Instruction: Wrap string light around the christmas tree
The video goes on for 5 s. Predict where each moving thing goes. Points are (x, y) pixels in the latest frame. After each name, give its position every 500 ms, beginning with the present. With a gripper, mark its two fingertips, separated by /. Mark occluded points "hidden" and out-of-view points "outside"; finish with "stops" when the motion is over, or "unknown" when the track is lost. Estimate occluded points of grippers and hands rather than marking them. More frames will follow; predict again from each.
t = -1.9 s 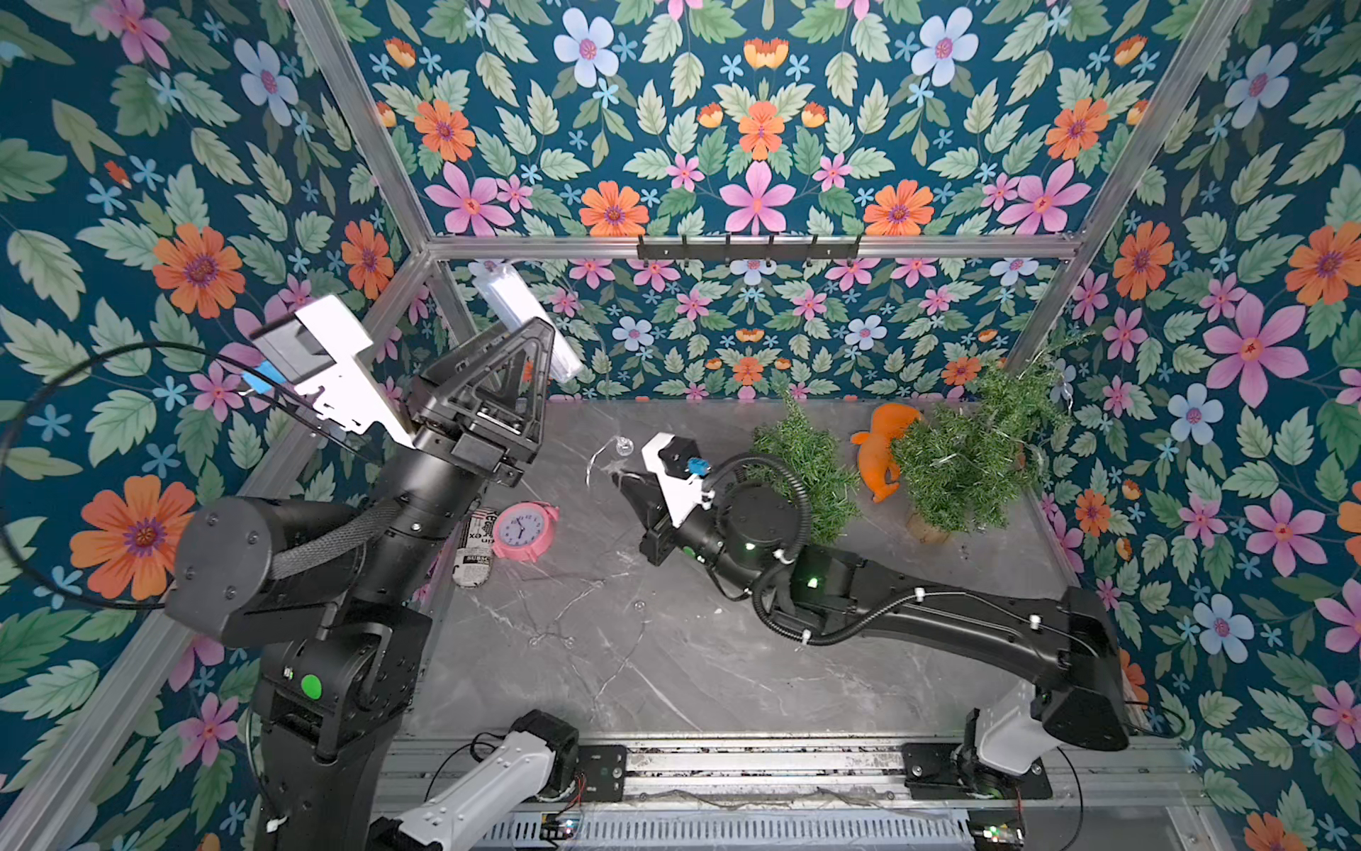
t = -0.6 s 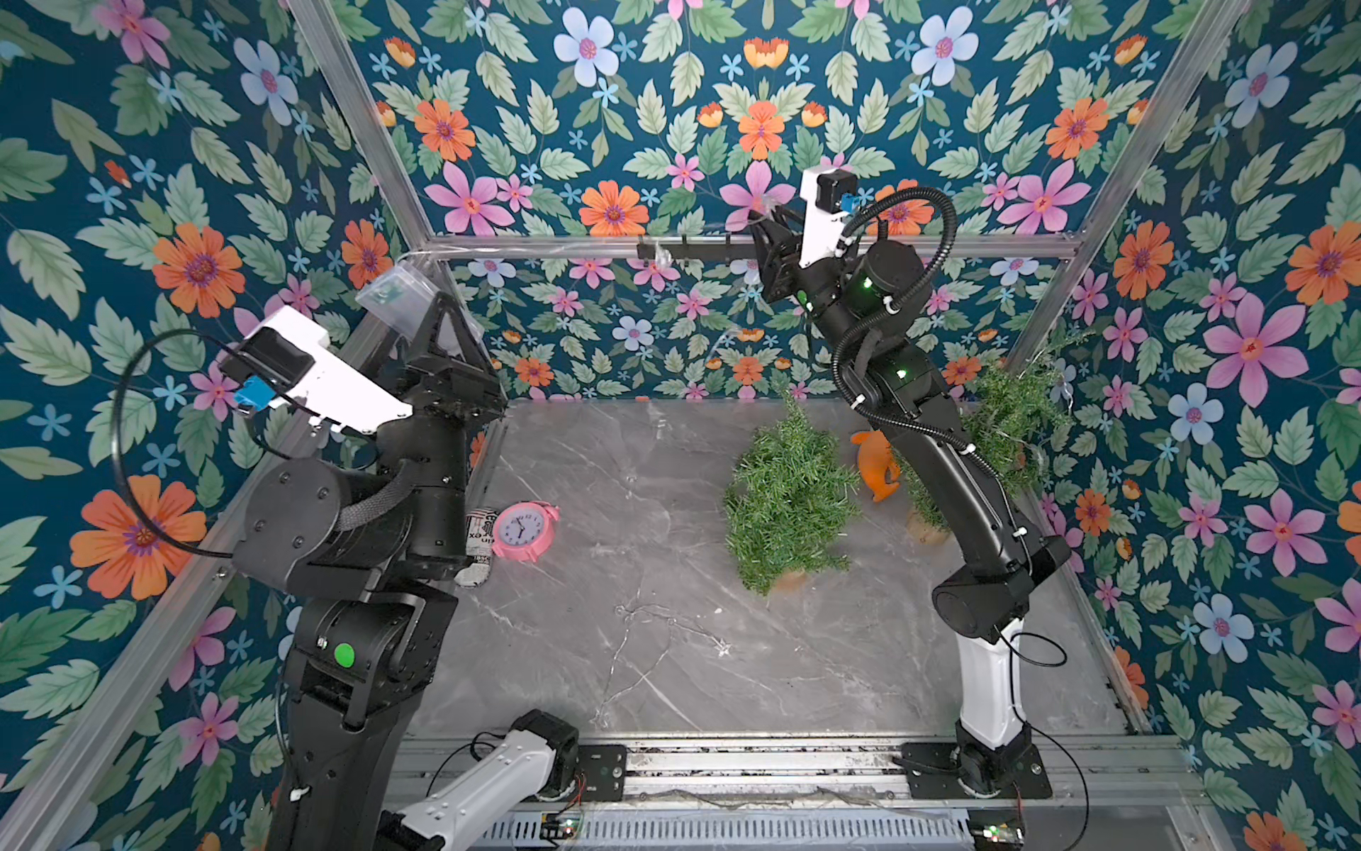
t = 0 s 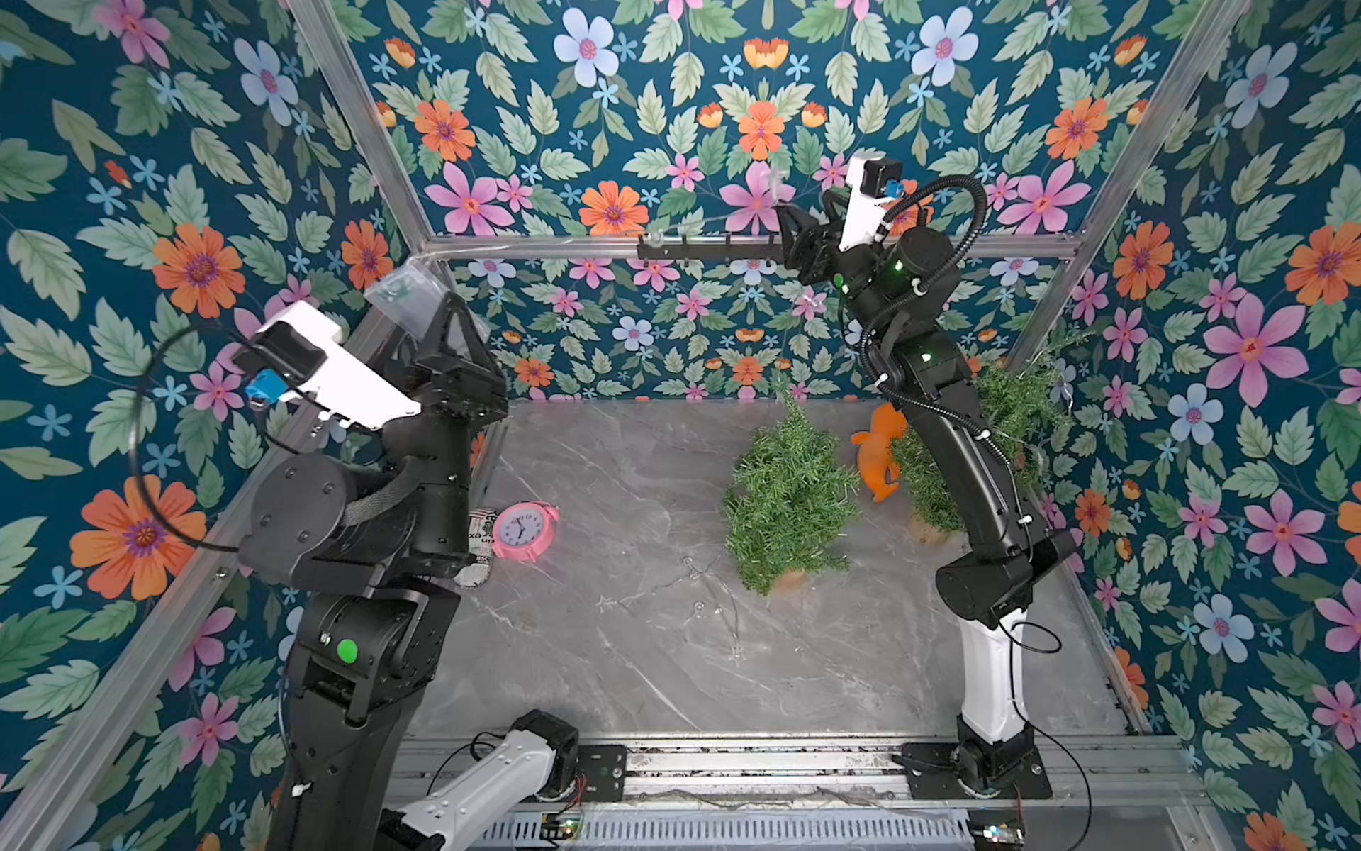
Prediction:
string light with battery box: (691, 351) (680, 340) (687, 351) (725, 391) (723, 425) (719, 443) (719, 447) stops
robot's left gripper: (421, 317)/(462, 298) (453, 303)/(491, 291) (497, 330)/(531, 326) (561, 421)/(592, 408) (550, 463)/(573, 446) (569, 496)/(588, 480) (563, 500)/(602, 469) (670, 378)/(709, 385) (717, 361)/(745, 376) (742, 351)/(743, 352) (738, 333)/(739, 333)
robot's right gripper: (783, 201)/(827, 192) (784, 236)/(834, 234) (807, 226)/(825, 228) (863, 133)/(865, 133) (794, 297)/(795, 296) (758, 324)/(759, 323) (754, 322)/(755, 321) (750, 328)/(752, 327) (746, 330)/(749, 328) (742, 333)/(746, 328) (733, 340)/(752, 324)

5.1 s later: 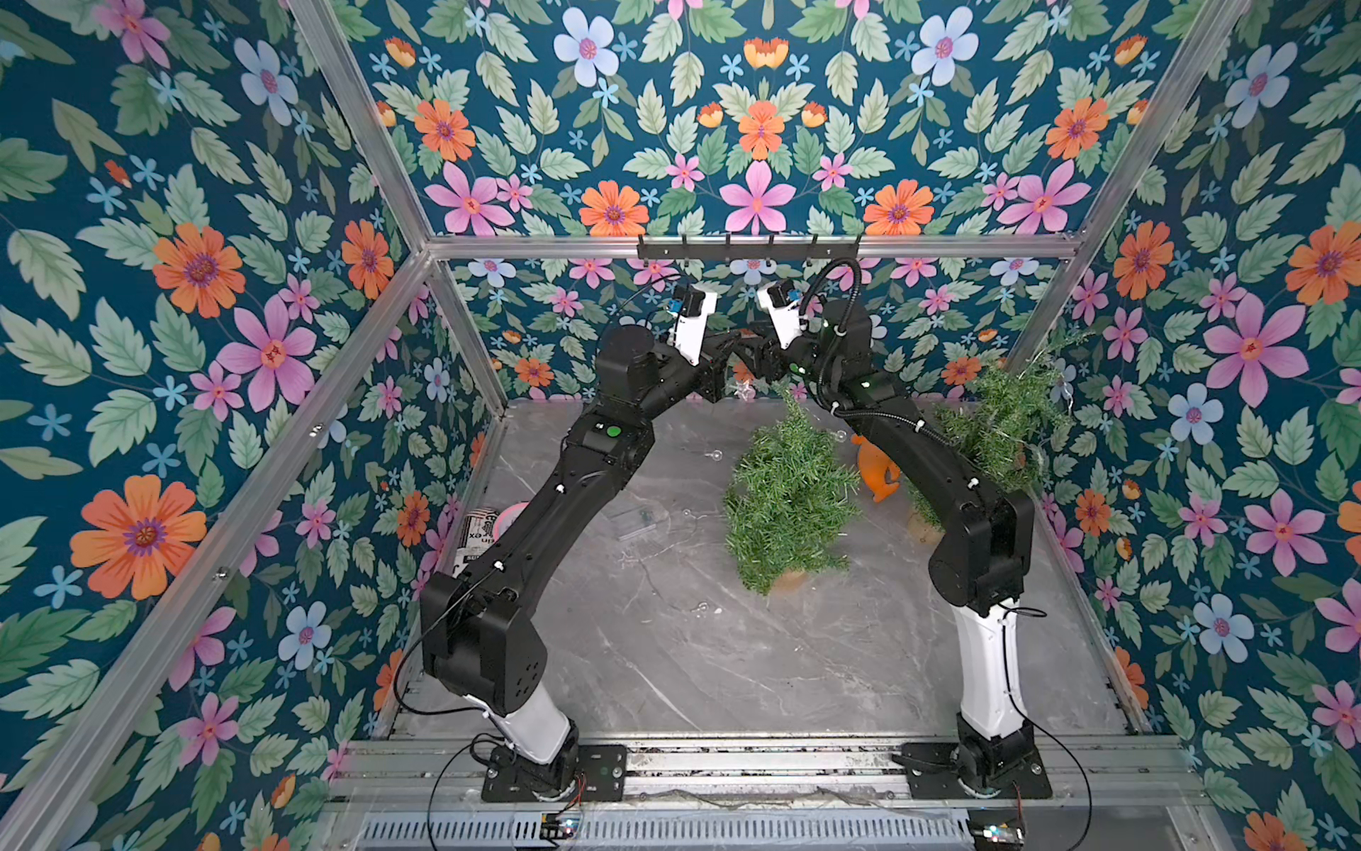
string light with battery box: (712, 455) (708, 451) (708, 443) (693, 421) (697, 404) (699, 417) (701, 445) (706, 465) (715, 478) (725, 496) (728, 502)
robot's left gripper: (737, 332)/(737, 333) (730, 319)/(731, 319) (703, 311)/(704, 311) (669, 291)/(671, 291) (632, 300)/(633, 300) (601, 308)/(602, 308) (619, 373)/(620, 374) (639, 408)/(640, 408) (677, 429)/(678, 429) (700, 445)/(701, 445) (691, 434)/(719, 447)
robot's right gripper: (732, 340)/(752, 324) (745, 341)/(770, 324) (763, 326)/(797, 315) (792, 296)/(815, 292) (839, 210)/(847, 207) (826, 241)/(836, 234) (824, 340)/(834, 332) (823, 364)/(834, 355) (838, 395)/(851, 385) (820, 453)/(833, 440) (801, 472)/(817, 457)

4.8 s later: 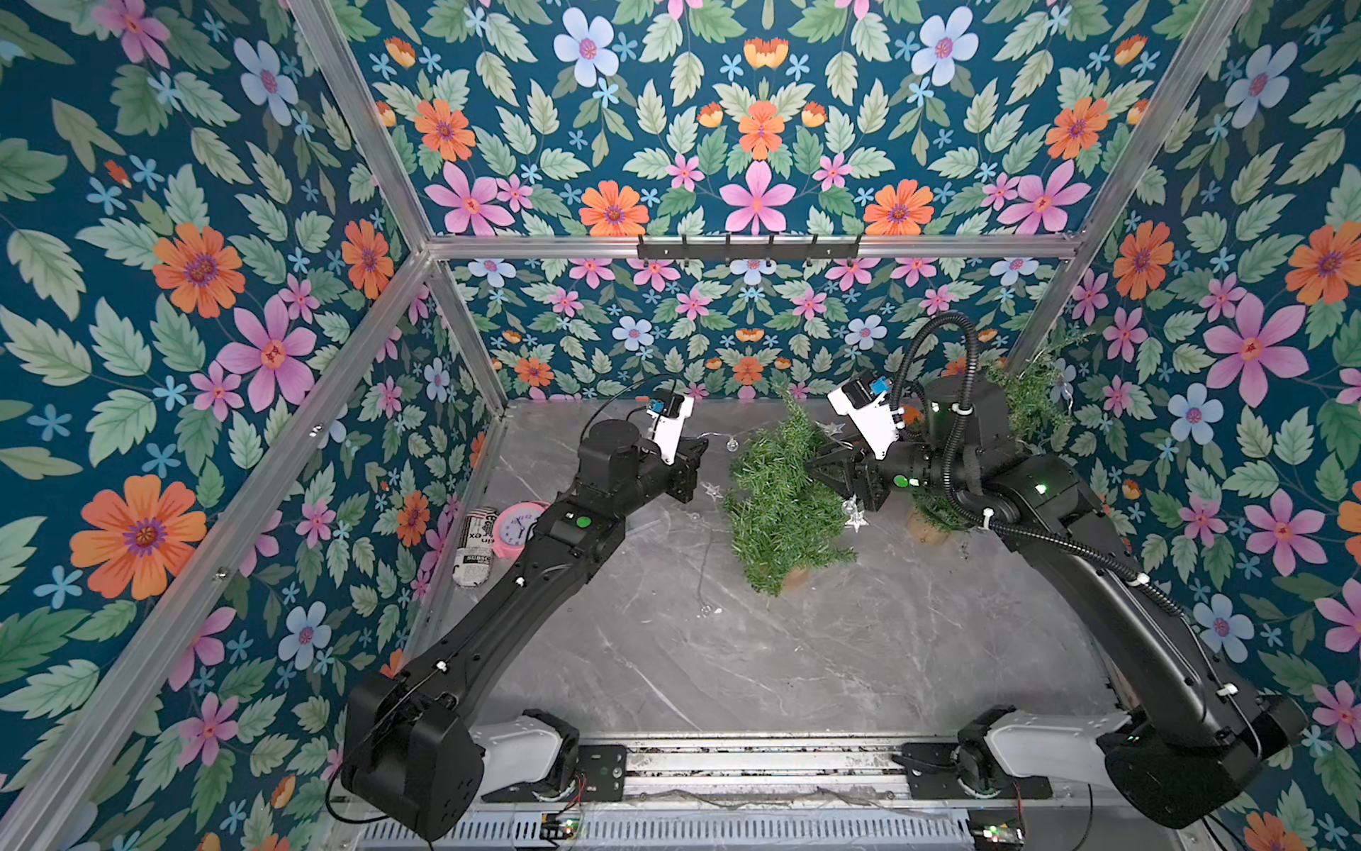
string light with battery box: (727, 500) (729, 504) (731, 508) (733, 512) (734, 515) (736, 515) (746, 508) (753, 504) (757, 504) (755, 508) (750, 514)
robot's left gripper: (706, 442)/(707, 442) (667, 431)/(709, 449) (763, 510)/(788, 533) (823, 496)/(855, 518) (842, 467)/(870, 481) (861, 468)/(863, 470) (877, 489)/(878, 490) (879, 490)/(880, 491) (872, 479)/(873, 480) (866, 484)/(867, 484) (852, 468)/(854, 469)
robot's right gripper: (806, 467)/(820, 452) (800, 465)/(815, 453) (808, 451)/(820, 444) (815, 450)/(826, 445) (820, 444)/(830, 441) (822, 447)/(836, 442) (843, 415)/(881, 409) (882, 408)/(932, 404) (891, 420)/(952, 410) (867, 428)/(910, 426) (871, 466)/(911, 470)

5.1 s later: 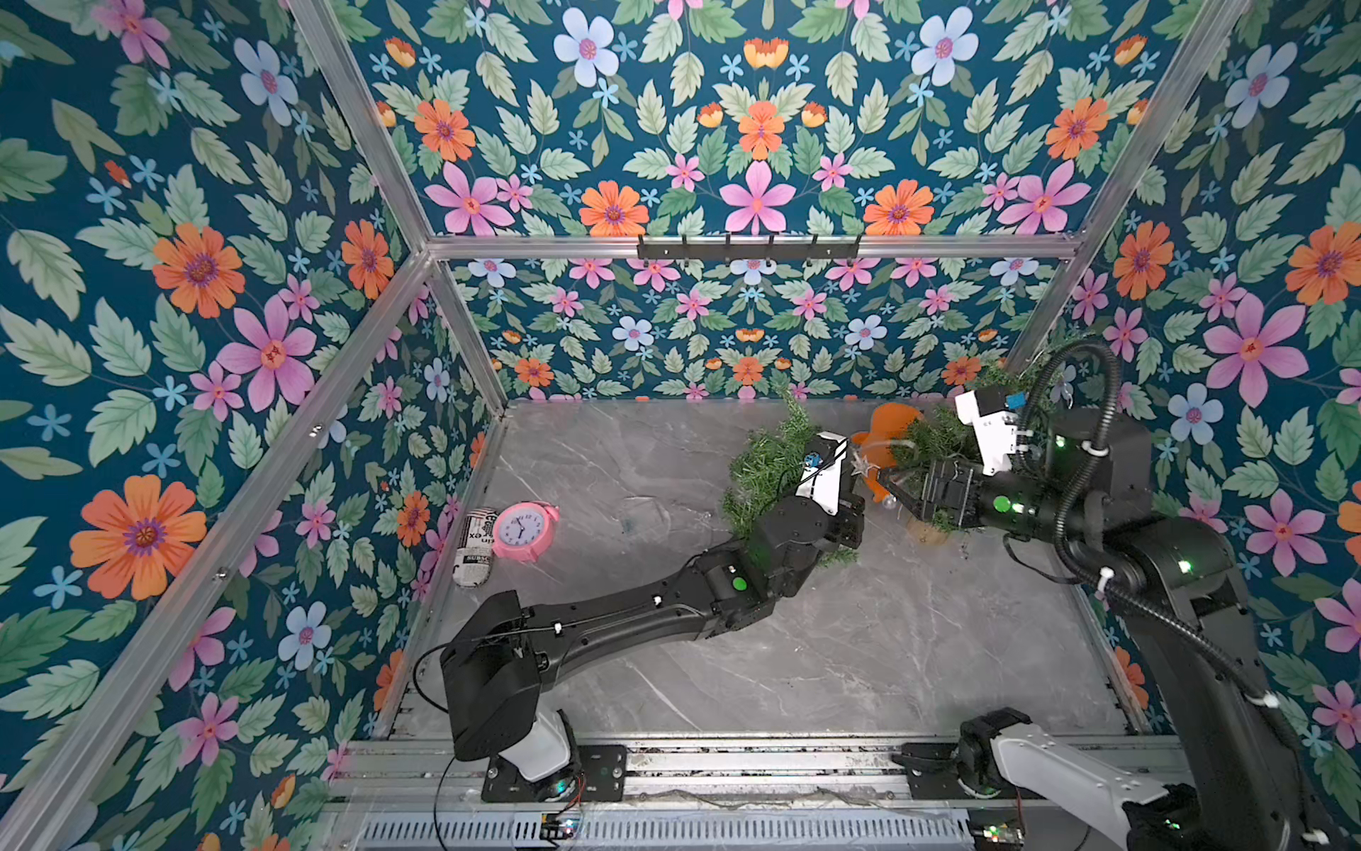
small potted christmas tree: (789, 504) (789, 504) (789, 504) (789, 504) (789, 504) (789, 504) (789, 504) (804, 504) (818, 506) stops
string light with battery box: (749, 515) (744, 517) (746, 517) (746, 517) (746, 517) (746, 517) (748, 517) (760, 514) (769, 516) stops
robot's left gripper: (852, 468)/(853, 469) (868, 472)/(869, 472) (899, 480)/(900, 480) (897, 469)/(897, 470) (893, 469)/(895, 469) (893, 470)/(895, 471) (888, 473)/(889, 473) (871, 477)/(877, 479) (851, 478)/(873, 484) (830, 483)/(885, 503) (795, 467)/(856, 492)
robot's right gripper: (880, 474)/(920, 476) (918, 490)/(959, 485) (887, 551)/(922, 530) (854, 531)/(884, 515) (845, 518)/(869, 505) (839, 514)/(854, 504) (871, 493)/(879, 489) (918, 472)/(928, 469) (890, 467)/(898, 464) (888, 435)/(897, 433) (899, 429)/(908, 427)

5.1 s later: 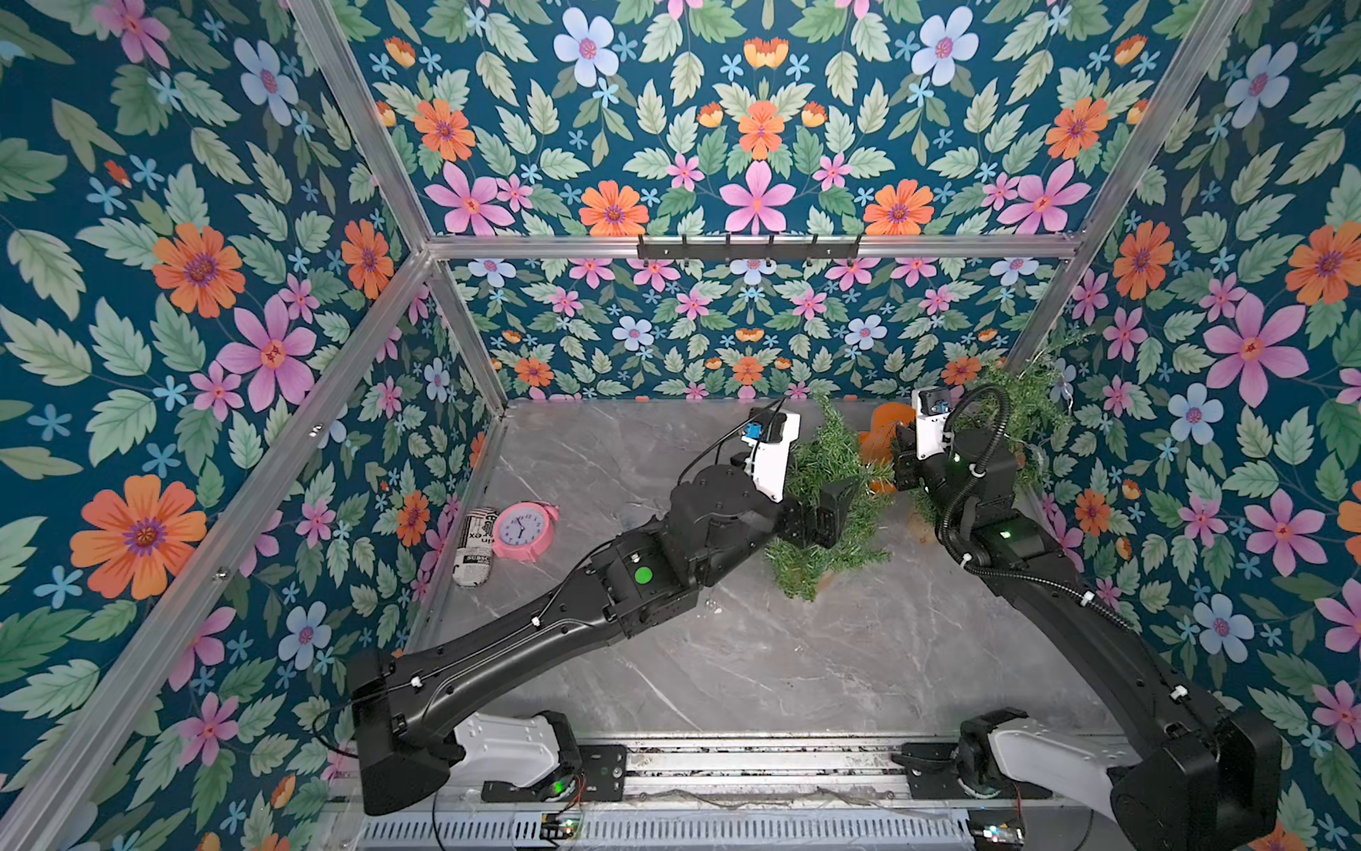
small potted christmas tree: (821, 511) (821, 511) (814, 509) (801, 505) (778, 496) (763, 487) (753, 476) (744, 463) (736, 456) (732, 452) (728, 464)
string light with battery box: (778, 513) (778, 513) (775, 508) (769, 503) (755, 502) (743, 502) (735, 499) (727, 492) (722, 489) (719, 489) (734, 503)
robot's left gripper: (792, 456)/(855, 480) (807, 421)/(858, 437) (827, 420)/(831, 421) (807, 401)/(810, 402) (782, 392)/(785, 392) (772, 381)/(775, 382) (772, 372)/(775, 373) (754, 348)/(758, 350) (742, 337)/(746, 339) (738, 330)/(741, 332) (735, 348)/(739, 350)
robot's right gripper: (900, 429)/(909, 427) (901, 429)/(911, 427) (902, 425)/(911, 422) (907, 407)/(917, 403) (886, 417)/(895, 412) (871, 450)/(886, 441) (850, 505)/(888, 470) (791, 540)/(825, 505) (767, 518)/(807, 494) (771, 503)/(784, 496) (808, 482)/(809, 481)

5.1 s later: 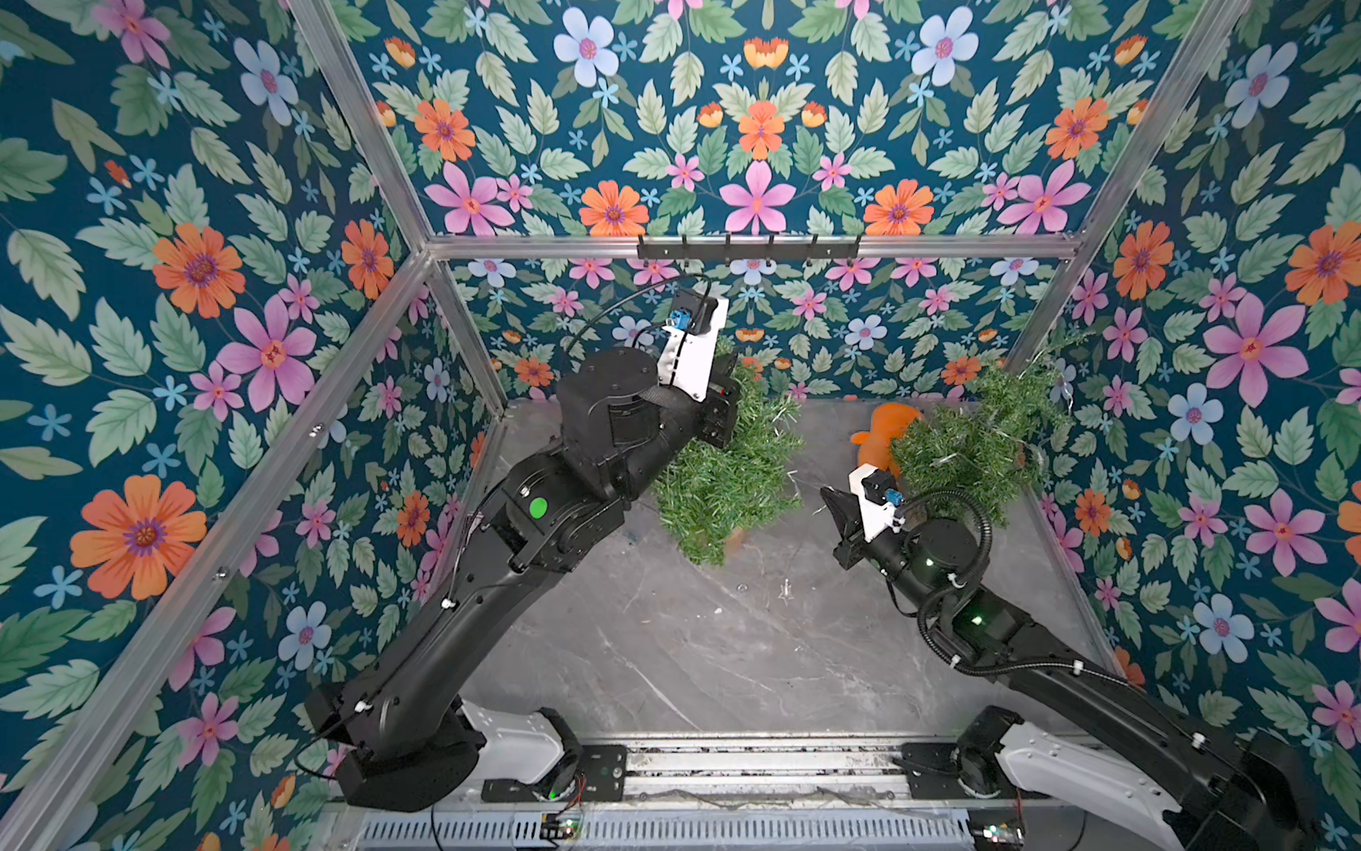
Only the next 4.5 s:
small potted christmas tree: (727, 468) (759, 475) (792, 481) (796, 491) (788, 486) (777, 491) (776, 501) stops
string light with battery box: (740, 508) (773, 518) (819, 530) (817, 532) (801, 530) (797, 520) (801, 520) (804, 525) (797, 529) (787, 534)
robot's left gripper: (735, 354)/(738, 355) (765, 371)/(768, 372) (800, 379)/(803, 380) (799, 385)/(802, 386) (796, 382)/(798, 384) (785, 393)/(787, 394) (778, 399)/(781, 400) (787, 405)/(790, 406) (785, 413)/(787, 414) (746, 399)/(804, 418)
robot's right gripper: (822, 491)/(823, 490) (872, 522)/(873, 522) (901, 537)/(902, 536) (911, 507)/(912, 506) (878, 536)/(880, 535) (895, 495)/(896, 495) (890, 479)/(891, 479) (905, 514)/(906, 514) (887, 518)/(888, 518) (868, 529)/(868, 529)

